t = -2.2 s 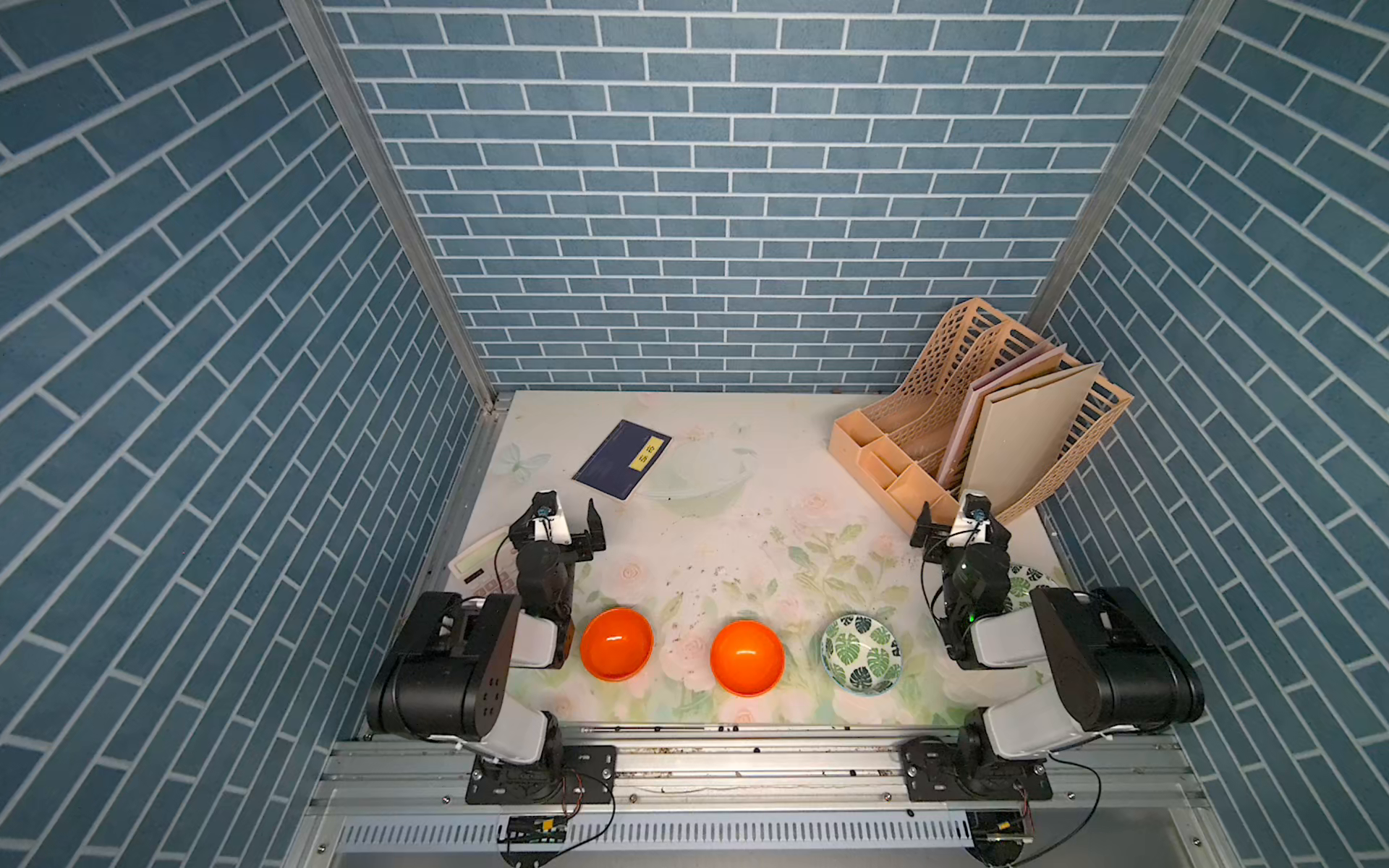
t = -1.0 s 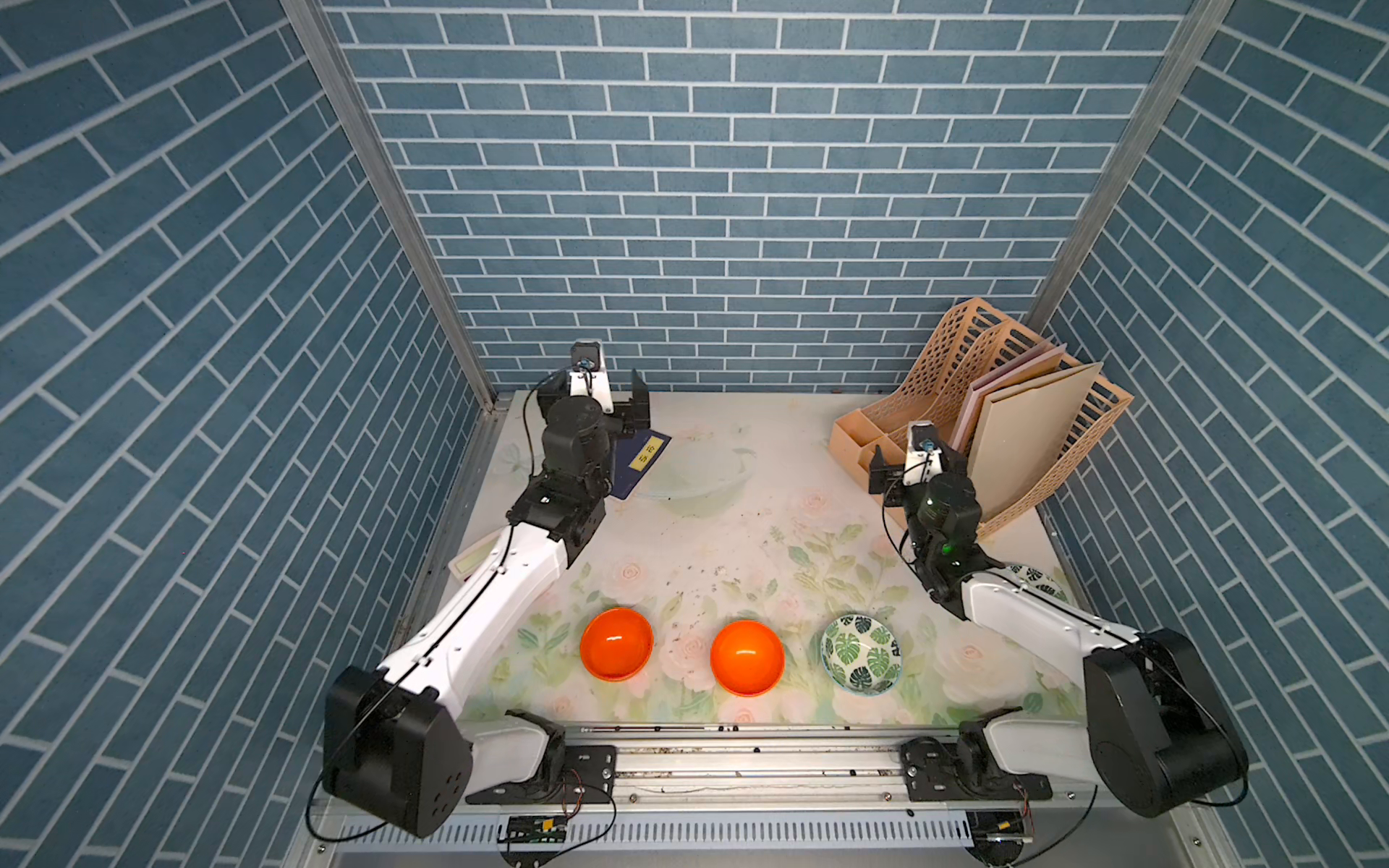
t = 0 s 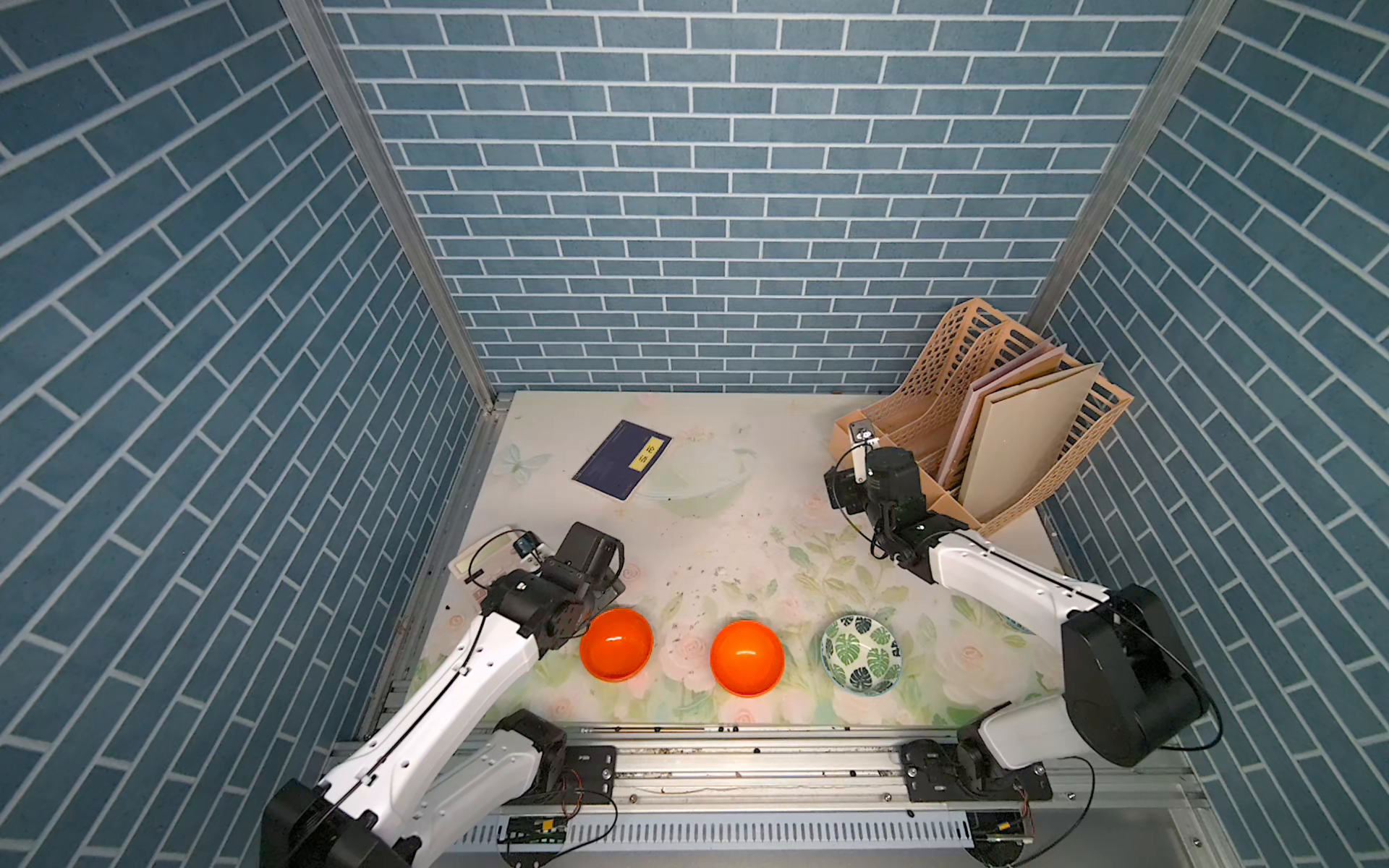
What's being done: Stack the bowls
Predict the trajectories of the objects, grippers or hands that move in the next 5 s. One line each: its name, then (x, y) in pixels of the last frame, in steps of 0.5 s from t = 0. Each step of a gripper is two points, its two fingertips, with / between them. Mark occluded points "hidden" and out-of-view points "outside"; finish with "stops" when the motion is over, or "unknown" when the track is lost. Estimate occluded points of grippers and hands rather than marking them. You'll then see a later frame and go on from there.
orange bowl: (616, 642) (617, 641) (618, 640) (628, 611) (654, 560) (673, 545) stops
orange bowl: (747, 655) (747, 655) (747, 655) (747, 655) (747, 655) (747, 655) (747, 655) (747, 655) (748, 654) (748, 654) (736, 629)
robot's left gripper: (564, 616)/(605, 581) (567, 642)/(603, 613) (579, 661)/(602, 643) (597, 645)/(601, 642) (631, 574)/(635, 572) (648, 562)/(651, 560) (637, 563)/(657, 552) (603, 509)/(655, 489) (546, 487)/(601, 464) (557, 489)/(608, 470) (562, 489)/(611, 471)
robot's right gripper: (834, 469)/(887, 454) (828, 475)/(880, 461) (827, 476)/(878, 461) (827, 477)/(879, 463) (828, 480)/(879, 466) (823, 483)/(874, 469) (817, 489)/(867, 472) (755, 517)/(791, 490) (750, 636)/(775, 607) (759, 635)/(775, 620) (759, 631)/(762, 629)

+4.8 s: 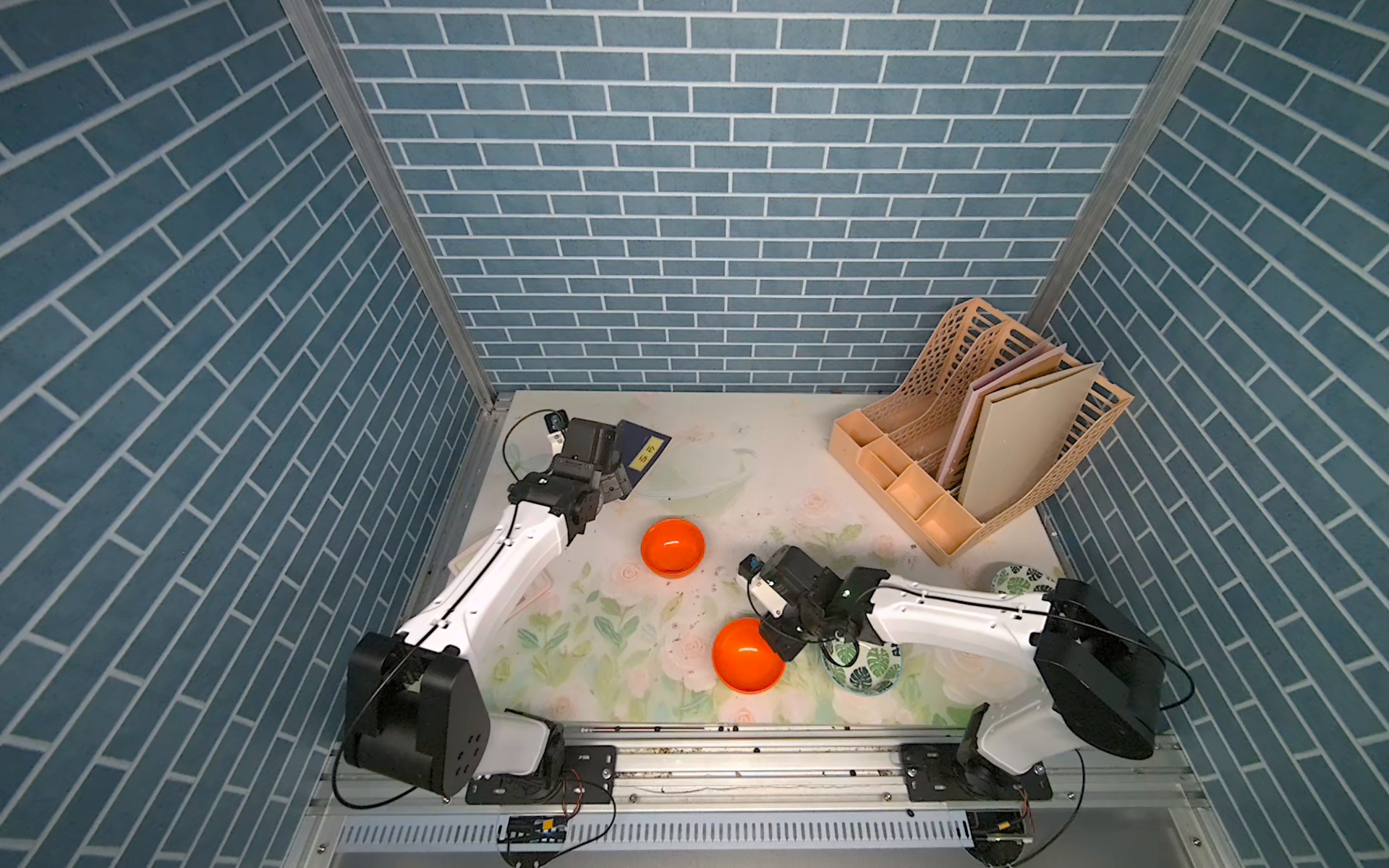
orange bowl: (749, 653) (716, 593) (685, 540) (676, 533) stops
robot's left gripper: (560, 489)/(609, 471) (573, 494)/(621, 477) (573, 500)/(622, 480) (565, 499)/(613, 477) (566, 499)/(614, 477) (565, 499)/(613, 477) (575, 503)/(619, 484) (616, 532)/(648, 524) (623, 537)/(652, 530) stops
robot's right gripper: (763, 634)/(769, 628) (743, 592)/(745, 590) (697, 507)/(700, 505) (691, 517)/(694, 515) (690, 519)/(693, 517) (687, 524)/(691, 521) (684, 529)/(701, 515) (687, 511)/(701, 501) (692, 507)/(702, 500) (691, 514)/(699, 509) (693, 517)/(695, 515)

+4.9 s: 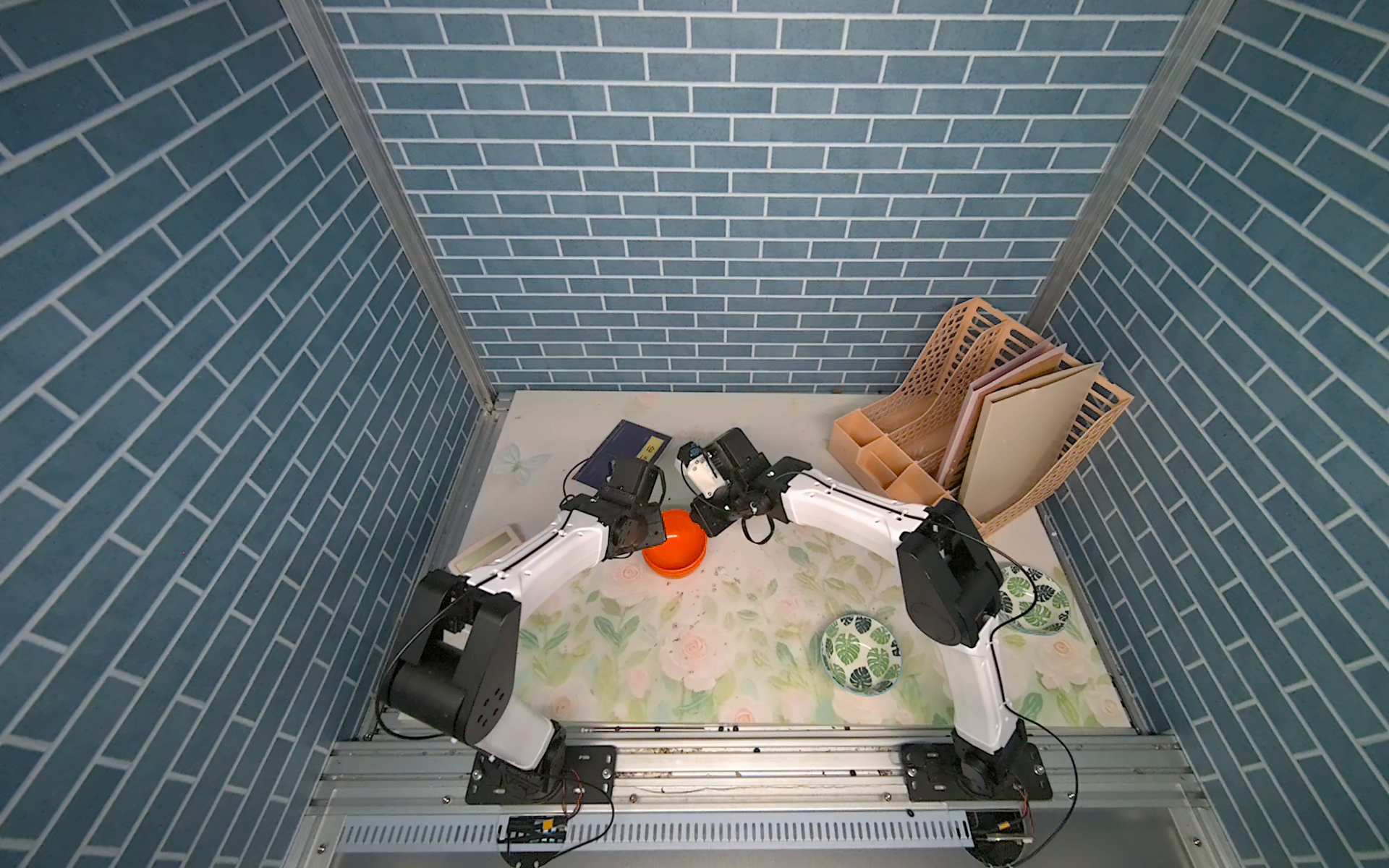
green leaf-patterned bowl: (860, 651) (860, 651) (860, 651) (860, 651) (860, 651) (860, 651) (860, 651) (860, 651) (822, 606) (784, 561) (762, 544)
robot's left gripper: (633, 534)/(654, 528) (632, 534)/(652, 528) (640, 532)/(651, 529) (638, 533)/(653, 529) (628, 531)/(652, 525) (613, 484)/(669, 474) (667, 485)/(723, 486) (670, 487)/(726, 488) (668, 487)/(724, 488) (654, 485)/(711, 485) (641, 482)/(699, 481)
robot's right gripper: (692, 517)/(696, 514) (692, 521)/(694, 520) (692, 521)/(694, 520) (694, 521)/(696, 519) (691, 518)/(705, 509) (784, 526)/(817, 517) (857, 584)/(895, 590) (872, 638)/(912, 649) (873, 629)/(879, 631) (811, 550)/(815, 551) (785, 544)/(788, 545)

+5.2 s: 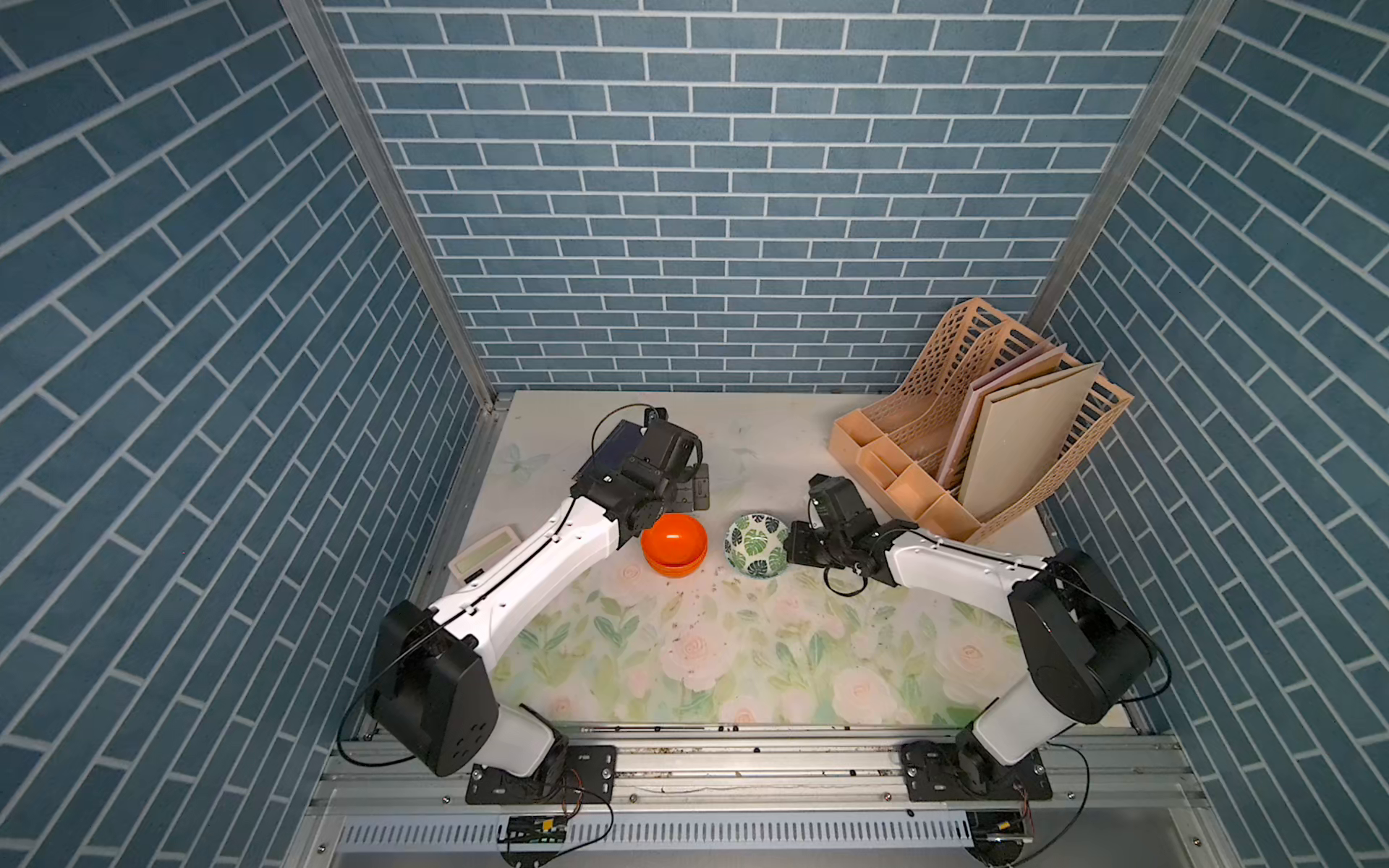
green leaf-patterned bowl: hidden hidden hidden hidden (1029, 599) hidden hidden (1029, 599) (1029, 598) (1018, 590) (996, 553)
robot's left gripper: (640, 482)/(697, 481) (638, 482)/(695, 480) (636, 483)/(693, 481) (633, 484)/(690, 481) (632, 483)/(689, 480) (651, 483)/(707, 481) (668, 482)/(722, 482) stops
robot's right gripper: (784, 545)/(788, 545) (784, 548)/(788, 549) (786, 548)/(790, 549) (782, 549)/(791, 550) (786, 535)/(814, 539) (958, 534)/(991, 568) (1051, 603)/(1067, 652) (1045, 618)/(1058, 664) (1026, 615)/(1041, 655) (1029, 627)/(1032, 634) (1034, 585)/(1037, 589)

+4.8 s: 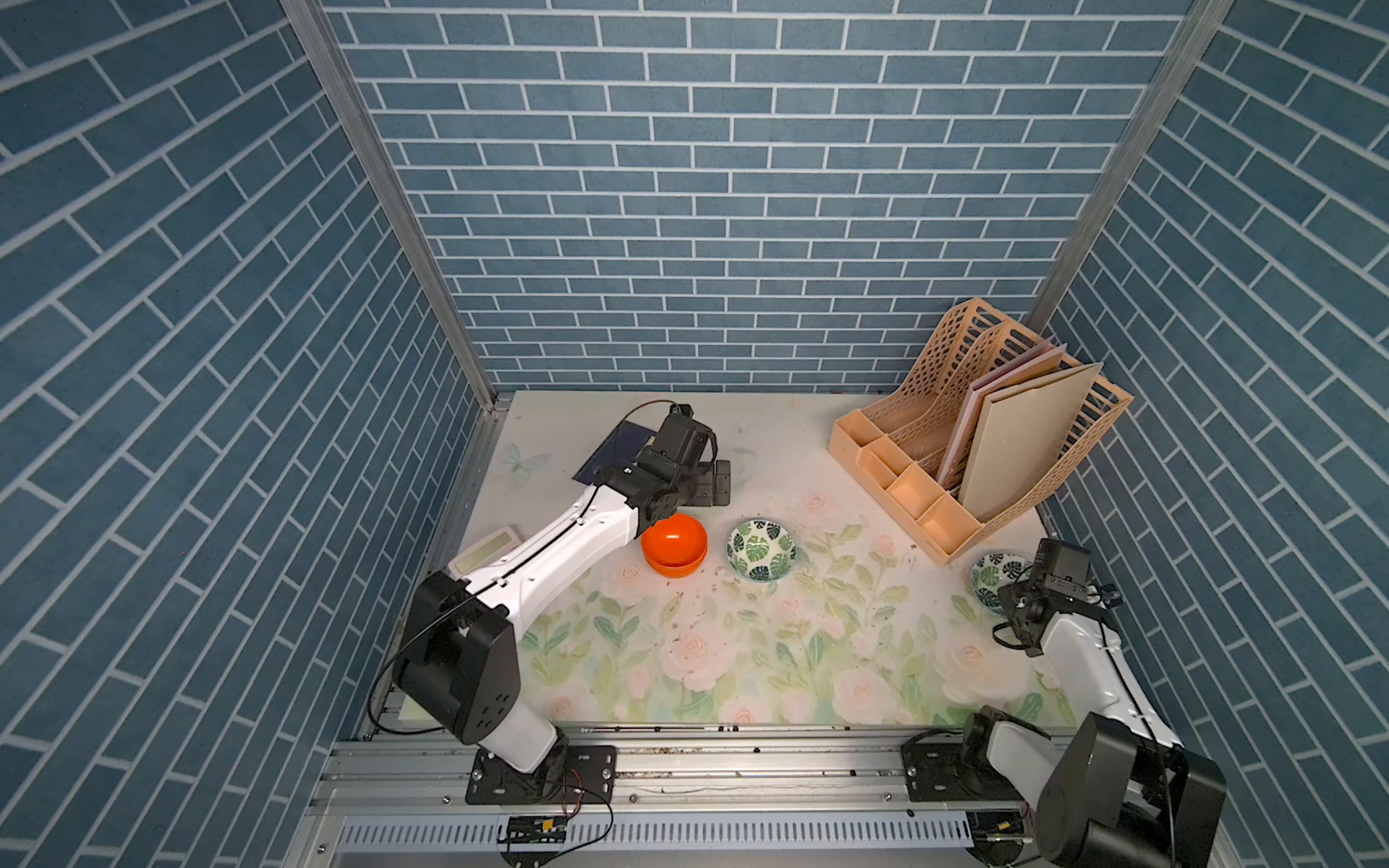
green leaf-patterned bowl: (1007, 584) (979, 506) (829, 516) (786, 523) (760, 530) (760, 536) stops
robot's left gripper: (669, 477)/(724, 478) (673, 472)/(727, 472) (651, 475)/(706, 474) (624, 477)/(680, 473) (623, 476)/(678, 472) (623, 476)/(678, 472) (623, 476)/(678, 472) (623, 476)/(678, 472) (623, 476)/(678, 472) (625, 476)/(680, 473) (643, 478)/(698, 479)
robot's right gripper: (1025, 615)/(1027, 619) (1000, 530)/(1003, 533) (850, 525)/(853, 527) (794, 515)/(797, 515) (780, 532)/(783, 532) (778, 536)/(781, 536) (783, 542)/(787, 542) (781, 544)/(784, 544) (779, 544)/(785, 544) (773, 539)/(790, 538) (783, 532)/(794, 531)

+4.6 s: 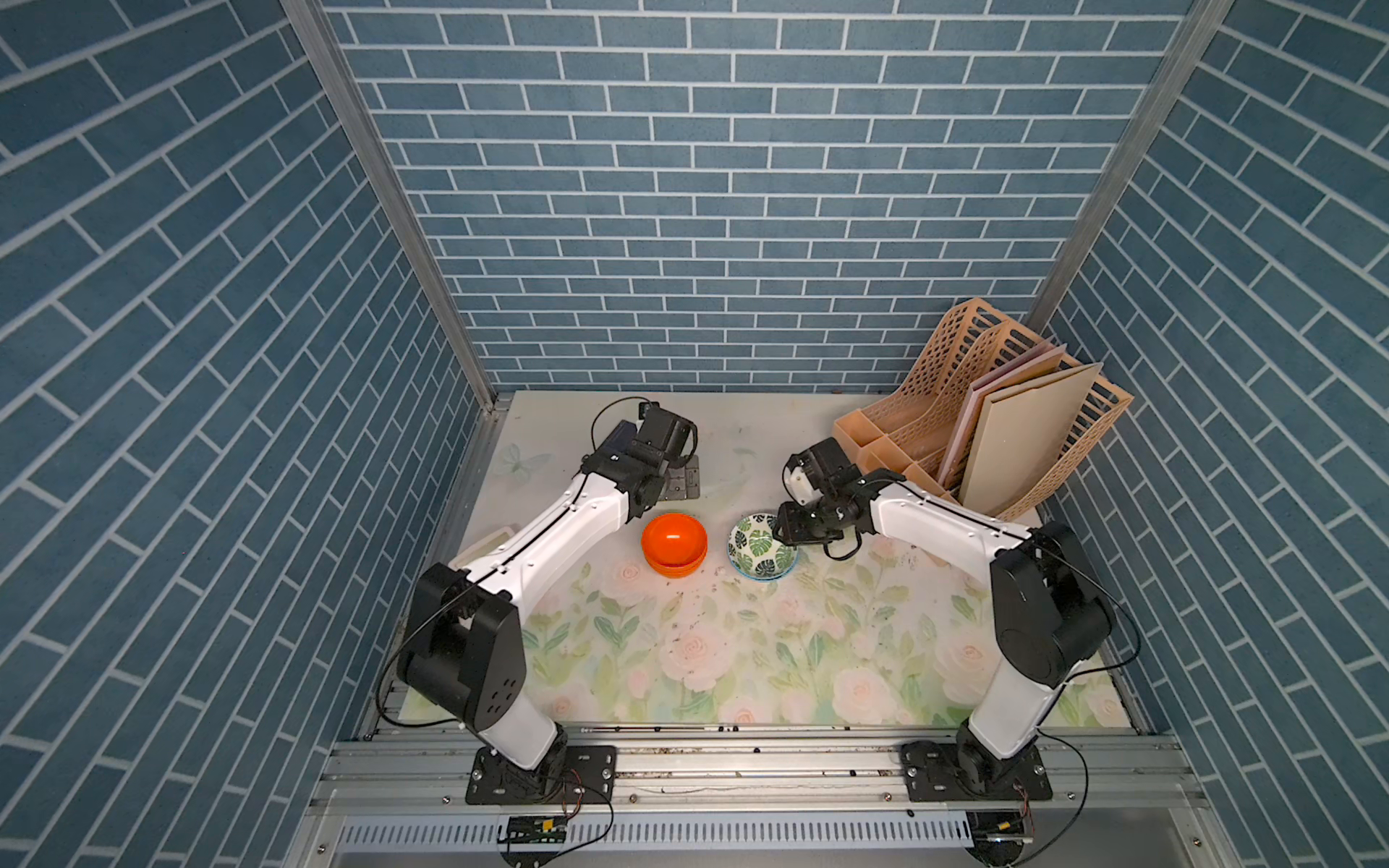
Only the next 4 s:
robot's left gripper: (630, 477)/(685, 475) (643, 478)/(698, 479) (642, 480)/(697, 481) (636, 477)/(692, 479) (548, 483)/(606, 476) (533, 514)/(587, 506) stops
robot's right gripper: (773, 535)/(791, 534) (785, 534)/(794, 534) (787, 530)/(798, 529) (785, 509)/(833, 507) (899, 486)/(953, 491) (911, 517)/(966, 519) stops

